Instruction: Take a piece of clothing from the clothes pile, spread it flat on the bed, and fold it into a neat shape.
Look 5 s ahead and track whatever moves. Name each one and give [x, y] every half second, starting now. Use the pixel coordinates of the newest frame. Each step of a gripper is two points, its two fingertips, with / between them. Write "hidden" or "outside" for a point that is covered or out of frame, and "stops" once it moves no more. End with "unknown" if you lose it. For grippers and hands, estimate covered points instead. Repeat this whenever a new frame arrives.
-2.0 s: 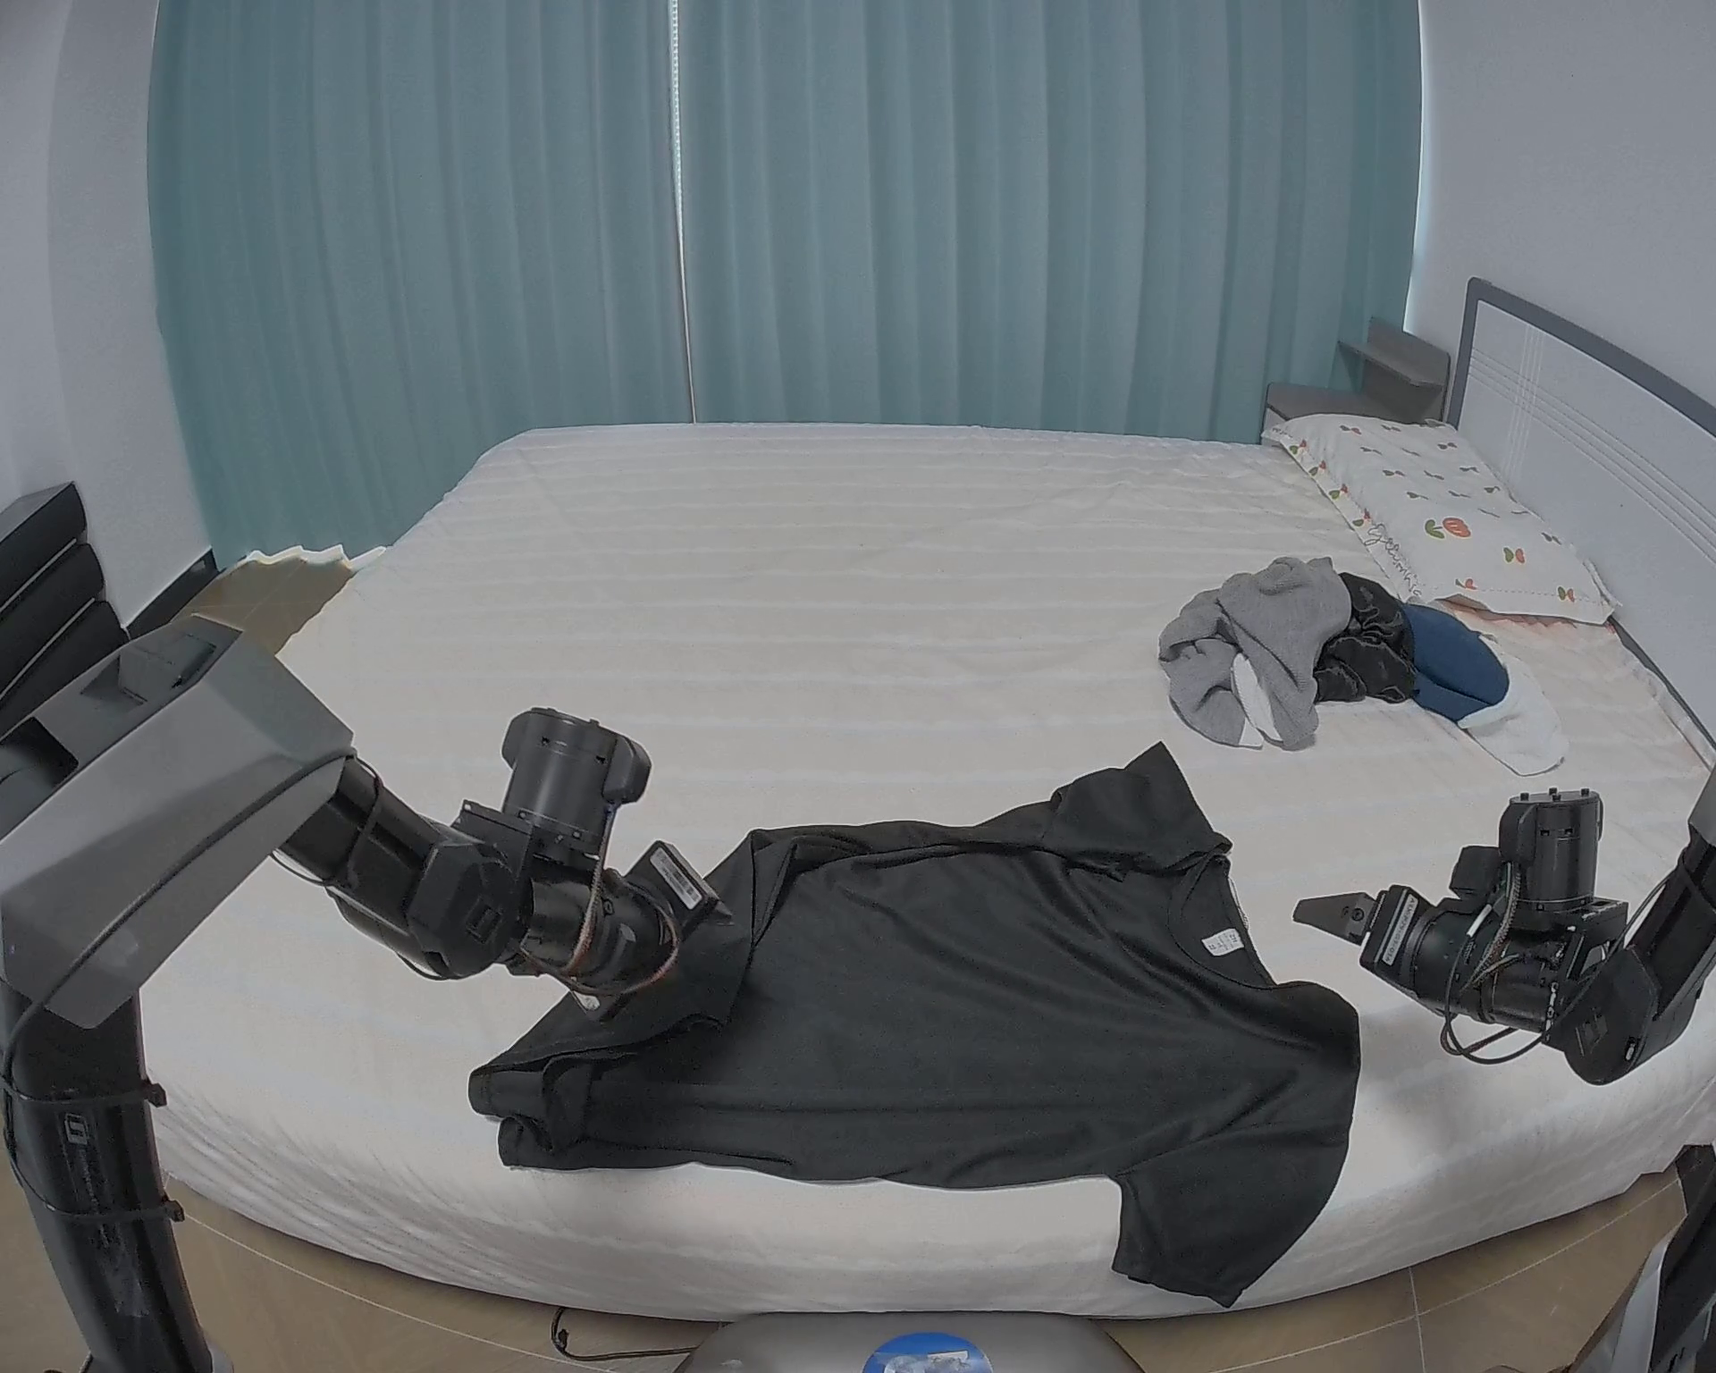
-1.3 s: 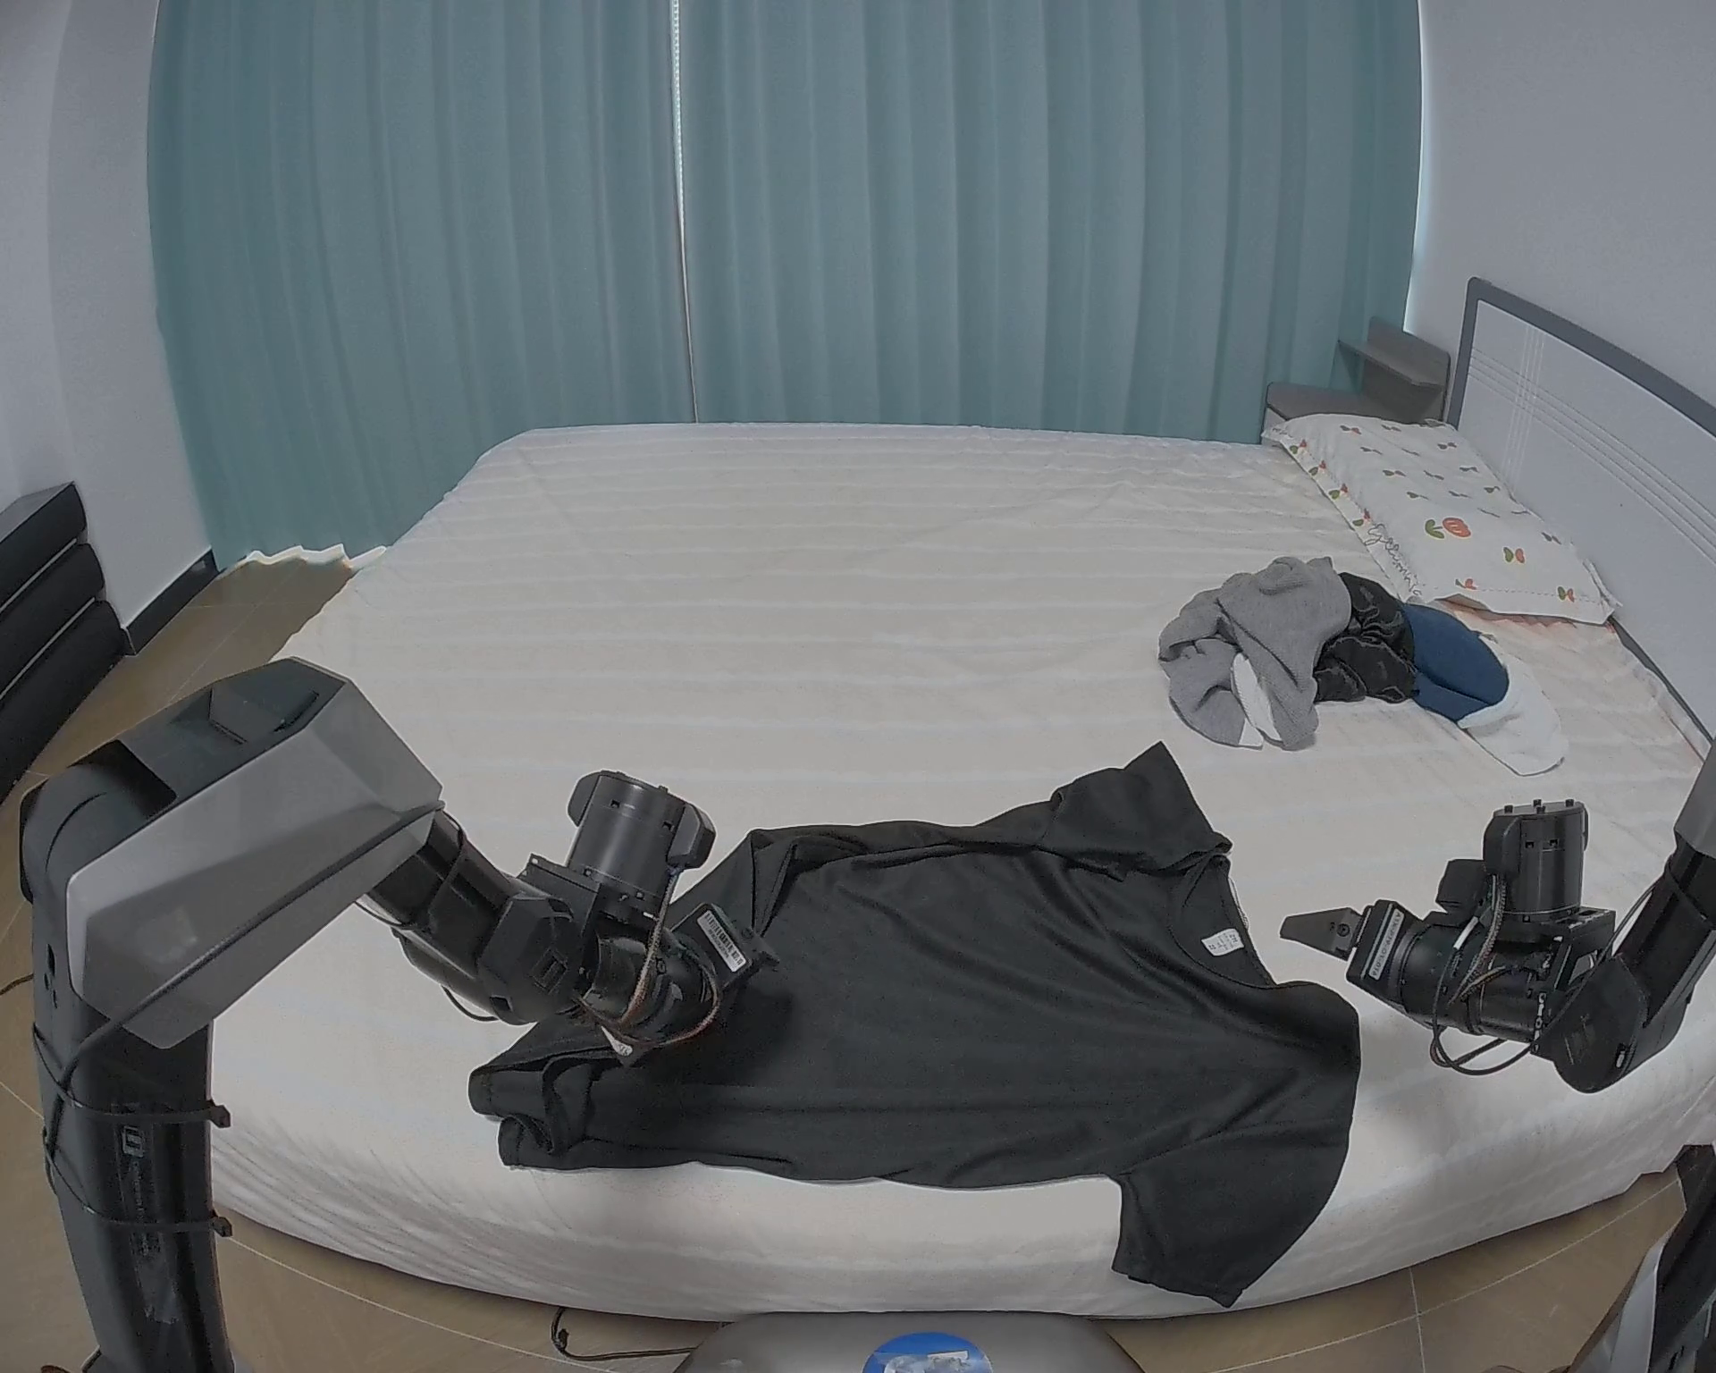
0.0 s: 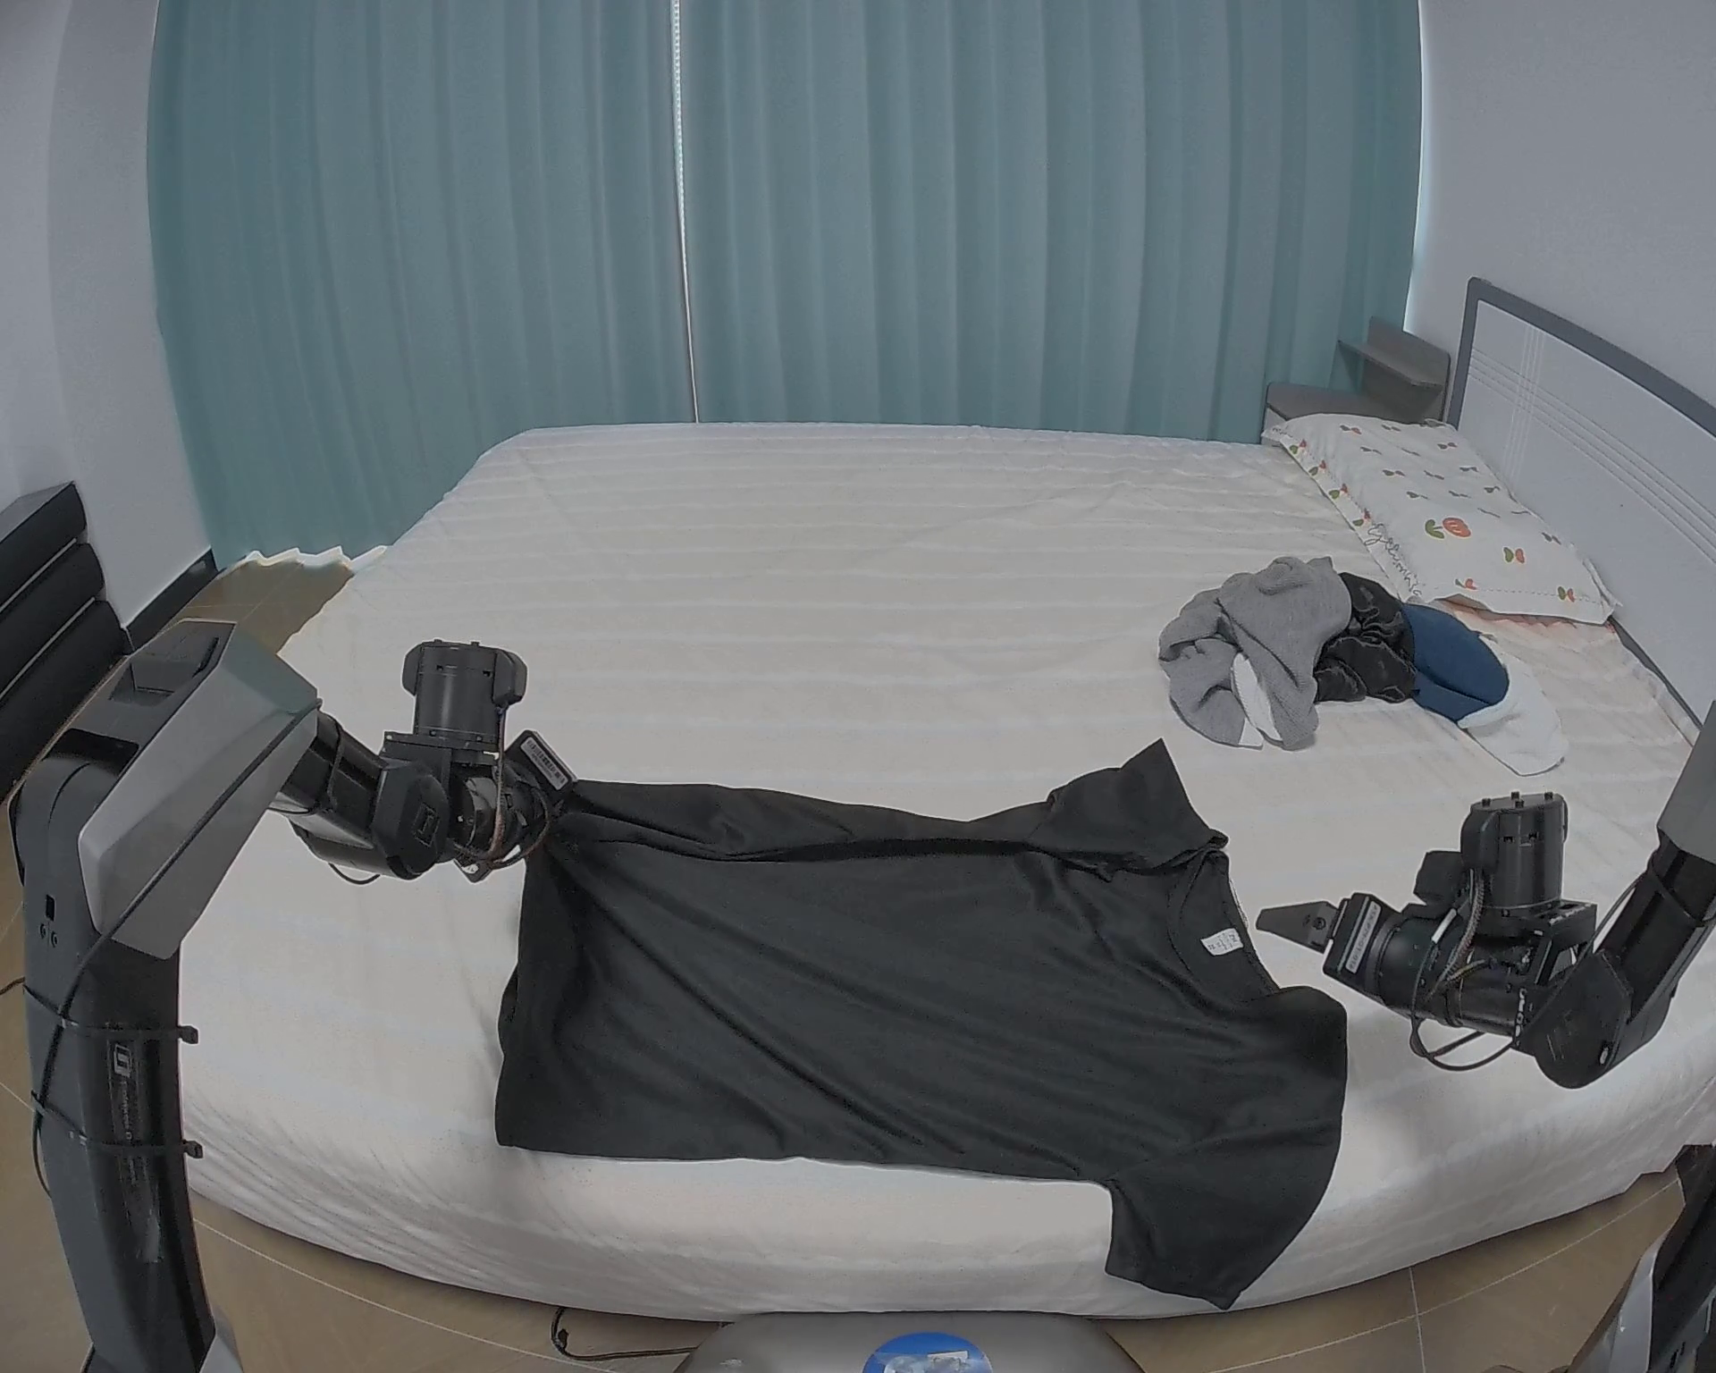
robot's right gripper: [1264, 893]/[1344, 941] [1198, 799]/[1277, 853] [1094, 806]/[1174, 869] [1107, 794]/[1130, 814] [1161, 658]/[1165, 662] [1132, 680]/[1196, 743] [1159, 779]/[1227, 826] [1200, 780]/[1204, 783] [1170, 761]/[1218, 798] [1155, 784]/[1202, 825] [1207, 736]/[1211, 740]

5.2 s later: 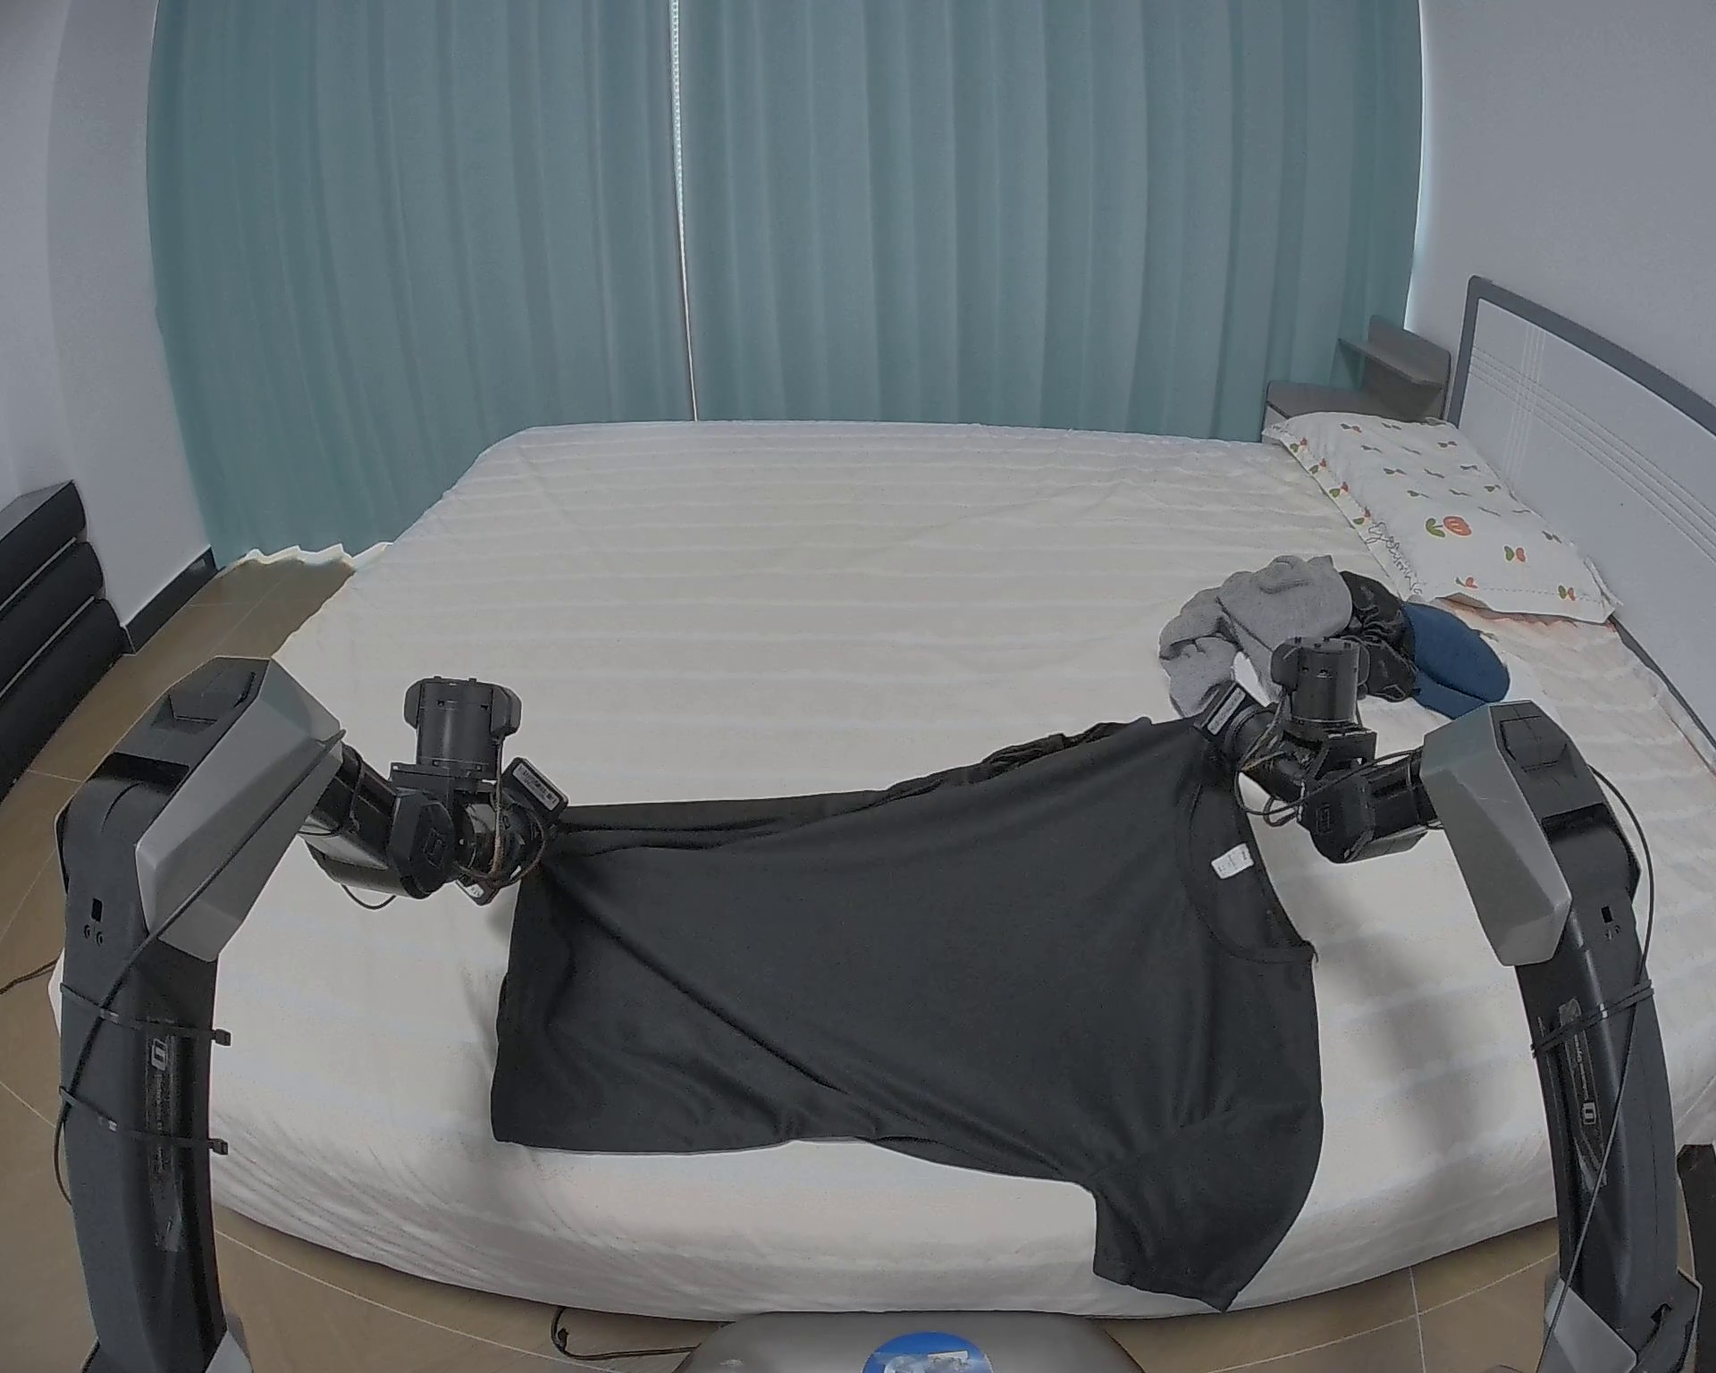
black t-shirt: [938, 973] [937, 971] [936, 969] [936, 965] [934, 943] [929, 908] [928, 901] [928, 900] [928, 899] [928, 899] [928, 913]
robot's left gripper: [530, 827]/[534, 822] [535, 829]/[540, 823] [504, 880]/[568, 797] [486, 897]/[553, 807] [469, 1026]/[540, 933] [482, 1057]/[555, 968] [502, 1049]/[579, 965] [537, 1019]/[542, 1014] [519, 998]/[524, 993] [507, 1001]/[511, 997] [474, 1031]/[479, 1027]
robot's right gripper: [1230, 697]/[1234, 700] [1241, 690]/[1244, 693] [1207, 710]/[1269, 769] [1223, 785]/[1285, 849] [1258, 902]/[1311, 978] [1266, 932]/[1316, 1009] [1262, 940]/[1313, 1016] [1239, 1013]/[1309, 1061] [1215, 1029]/[1283, 1070] [1279, 1061]/[1283, 1063] [1331, 1086]/[1335, 1087]

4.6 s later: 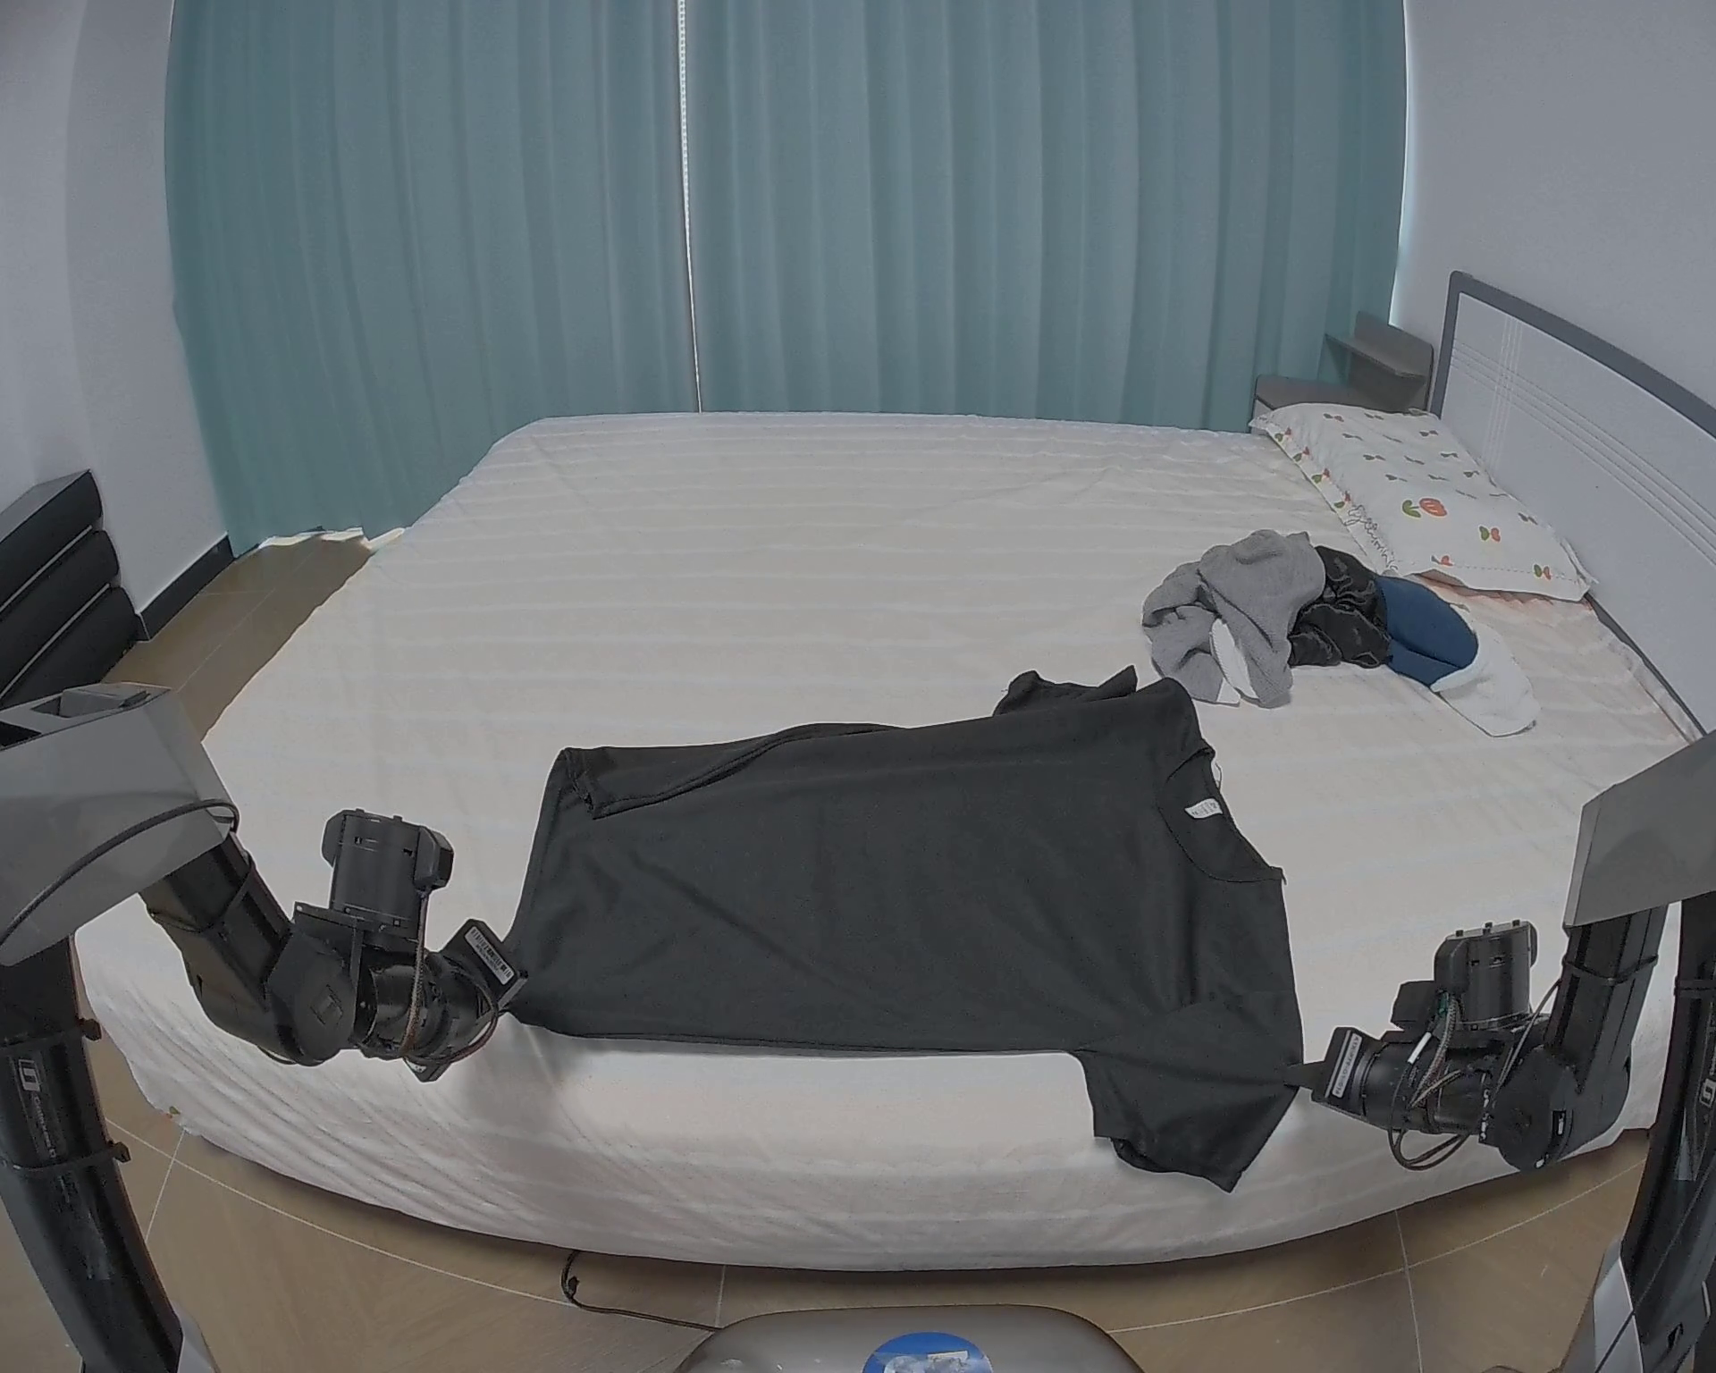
black t-shirt: [928, 898] [928, 918] [928, 939] [928, 947] [923, 947] [940, 957] [961, 991] [956, 1031] [928, 1045] [928, 1073] [928, 1075]
robot's left gripper: [499, 1006]/[504, 1001] [468, 1038]/[473, 1035] [470, 1078]/[477, 1074] [435, 1094]/[533, 1035] [429, 1058]/[521, 989] [433, 1044]/[519, 965] [440, 1034]/[524, 952] [451, 1032]/[530, 943] [451, 1033]/[531, 946] [465, 1005]/[545, 915] [567, 980]/[654, 903]
robot's right gripper: [1299, 1063]/[1303, 1065] [1335, 1097]/[1339, 1097] [1330, 1118]/[1342, 1119] [1290, 1053]/[1370, 1080] [1277, 996]/[1351, 1038] [1277, 991]/[1351, 1033] [1271, 991]/[1346, 1031] [1270, 993]/[1345, 1033] [1265, 998]/[1341, 1037] [1230, 992]/[1298, 1047] [1221, 992]/[1284, 1051]

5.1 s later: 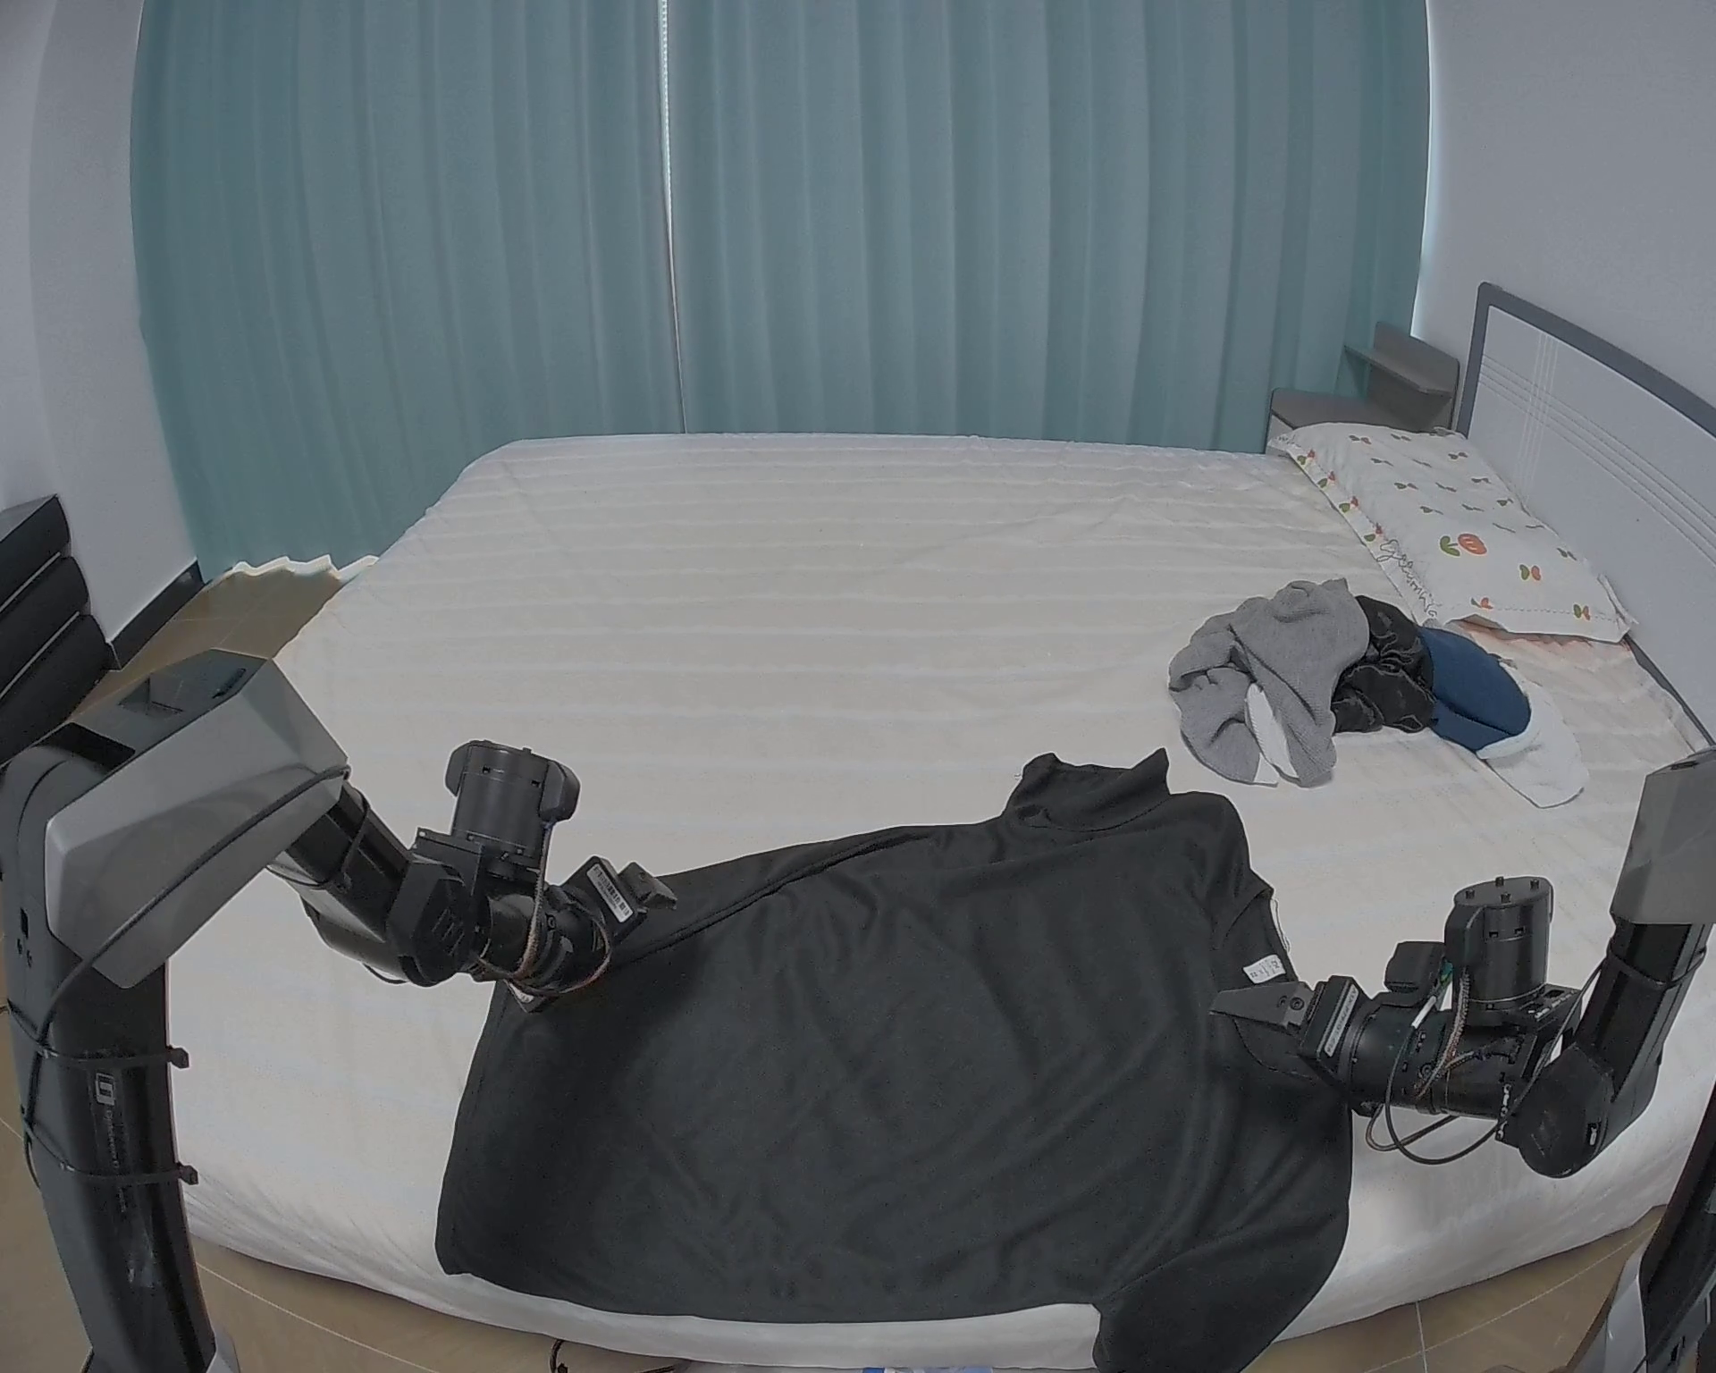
black t-shirt: [928, 1075] [928, 1075] [928, 1075] [928, 1075] [912, 1064] [903, 1057] [901, 1057] [904, 1059] [905, 1051] [909, 1023] [914, 1005]
robot's left gripper: [578, 979]/[665, 903] [559, 951]/[640, 874] [540, 976]/[624, 904] [579, 918]/[583, 914] [544, 798]/[548, 793] [521, 757]/[524, 752] [519, 778]/[521, 773] [524, 793]/[527, 788] [526, 793]/[529, 788] [526, 760]/[529, 755] [540, 778]/[544, 770]
robot's right gripper: [1224, 988]/[1287, 1049] [1232, 979]/[1294, 1041] [1237, 977]/[1298, 1040] [1235, 976]/[1296, 1038] [1235, 973]/[1296, 1035] [1229, 873]/[1288, 936] [1177, 765]/[1251, 813] [1146, 761]/[1225, 794] [1191, 775]/[1195, 778] [1234, 681]/[1238, 684] [1212, 738]/[1219, 742]

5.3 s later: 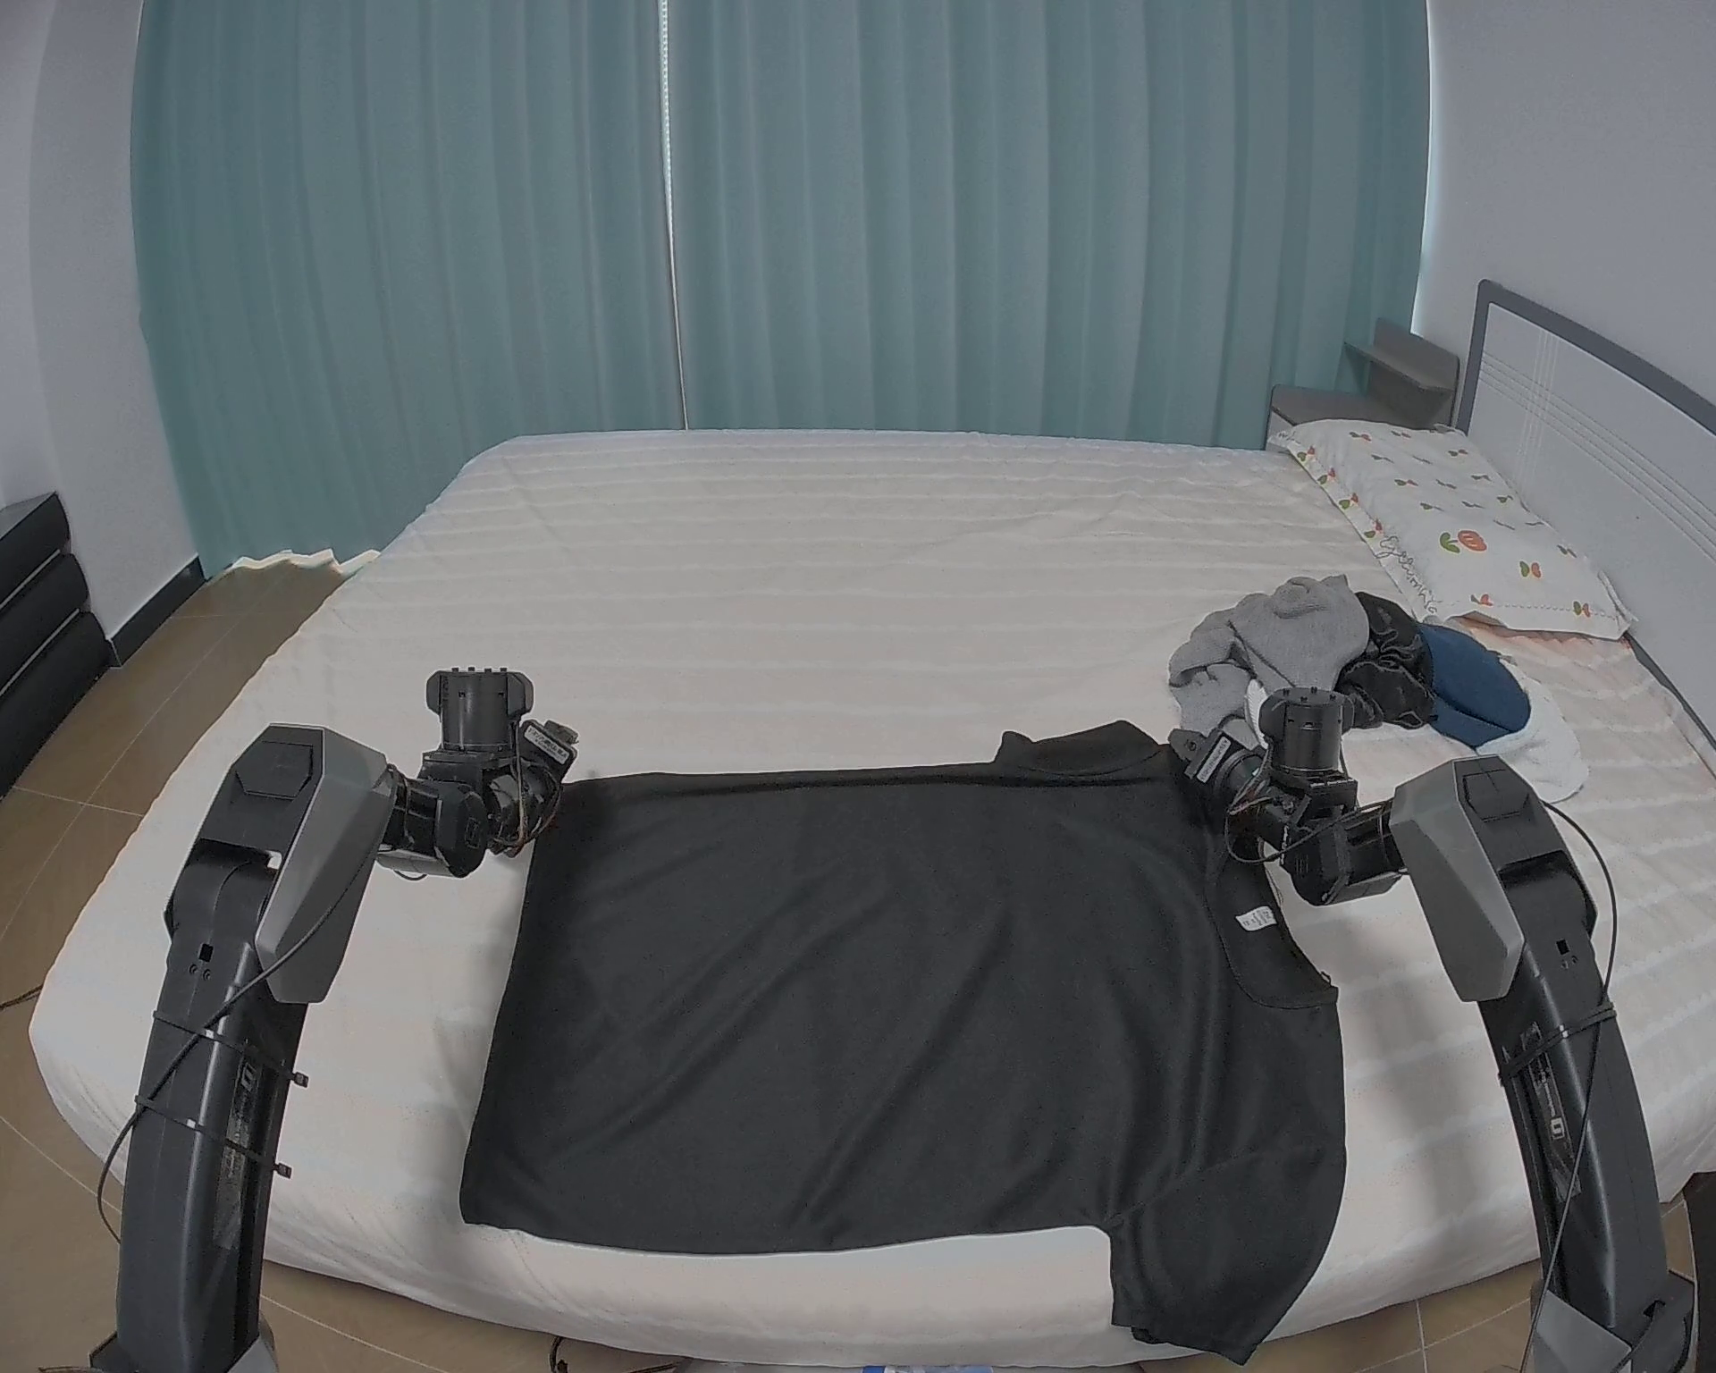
black t-shirt: [914, 1011] [914, 1011] [916, 986] [916, 962] [912, 942] [886, 943] stops
robot's left gripper: [525, 817]/[573, 738] [505, 832]/[557, 746] [493, 901]/[555, 807] [487, 1052]/[550, 949] [488, 1067]/[550, 962] [465, 1102]/[536, 1005] [440, 1156]/[520, 1075] [460, 1128]/[488, 1100] [458, 1105]/[462, 1101] stops
robot's right gripper: [1186, 722]/[1251, 769] [1211, 770]/[1279, 821] [1236, 872]/[1305, 926] [1281, 984]/[1343, 1038] [1267, 1027]/[1328, 1083] [1242, 1041]/[1306, 1093] [1239, 1049]/[1305, 1101] [1226, 1067]/[1295, 1115] [1207, 1104]/[1282, 1145] [1201, 1121]/[1277, 1159] [1209, 1112]/[1253, 1134]

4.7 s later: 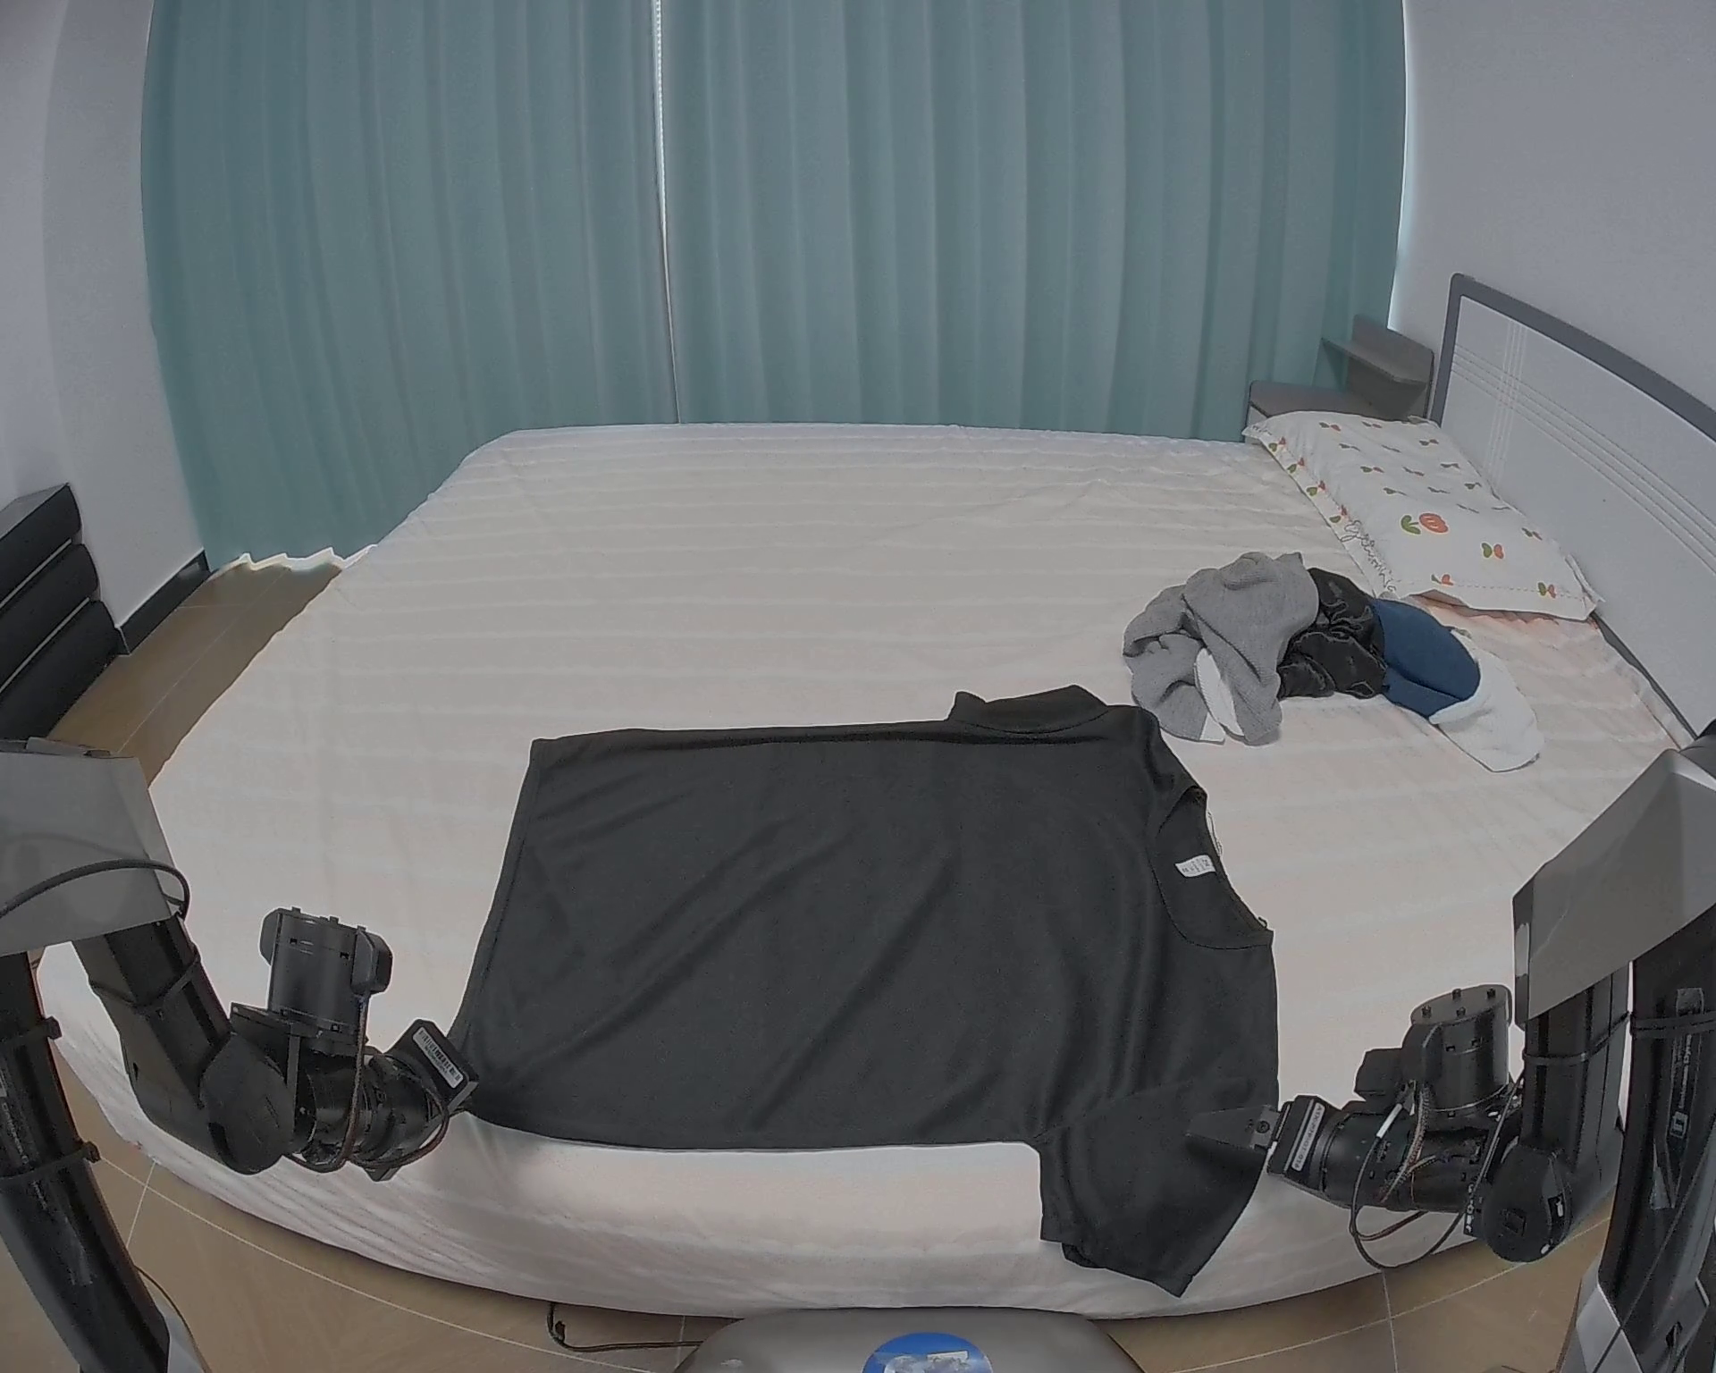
black t-shirt: [879, 944] [879, 944] [881, 946] [885, 960] [891, 987] [896, 1013] [901, 1027] [901, 1022] [898, 987] [897, 977] [896, 971]
robot's left gripper: [461, 1103]/[465, 1098] [462, 1105]/[467, 1101] [455, 1108]/[460, 1104] [438, 1133]/[443, 1130] [427, 1173]/[432, 1170] [423, 1212]/[429, 1210] [430, 1243]/[437, 1242] [408, 1181]/[414, 1180] [411, 1102]/[416, 1099] [424, 1047]/[430, 1044] [409, 1088]/[415, 1085]
robot's right gripper: [1197, 1109]/[1272, 1147] [1237, 1127]/[1242, 1129] [1271, 1135]/[1275, 1136] [1299, 1180]/[1304, 1180] [1320, 1215]/[1325, 1215] [1340, 1230]/[1345, 1229] [1354, 1234]/[1360, 1232] [1364, 1177]/[1369, 1176] [1344, 1075]/[1349, 1076] [1327, 1015]/[1332, 1016] [1348, 1007]/[1353, 1008]

